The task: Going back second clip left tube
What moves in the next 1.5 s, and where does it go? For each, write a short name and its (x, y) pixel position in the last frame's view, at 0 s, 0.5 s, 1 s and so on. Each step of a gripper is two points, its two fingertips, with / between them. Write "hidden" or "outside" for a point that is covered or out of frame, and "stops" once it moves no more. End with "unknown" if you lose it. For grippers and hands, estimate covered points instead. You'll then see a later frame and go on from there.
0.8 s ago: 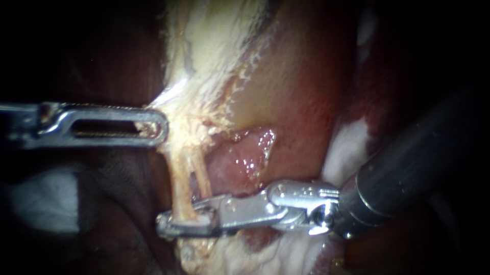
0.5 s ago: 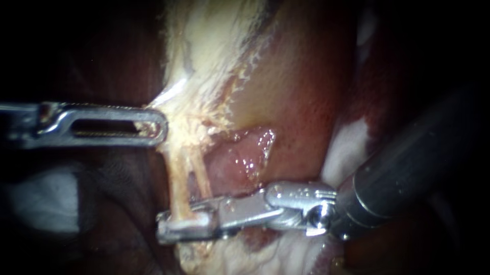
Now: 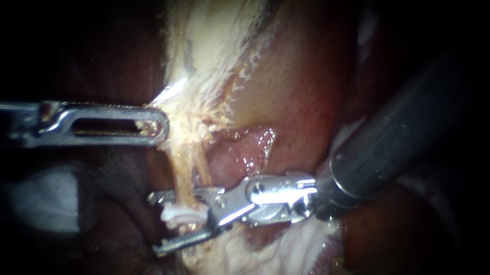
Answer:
white surgical clip: (185, 215) (190, 215) (191, 216) (206, 218)
pale gallbladder with tubes: (210, 76) (210, 76) (210, 76) (221, 79)
left gripper: (168, 128)/(165, 121) (166, 127)/(163, 121) (165, 127)/(162, 121) (191, 134)/(188, 127)
right gripper: (149, 199)/(154, 251) (202, 187)/(207, 240) (265, 151)/(272, 210) (296, 140)/(304, 202)

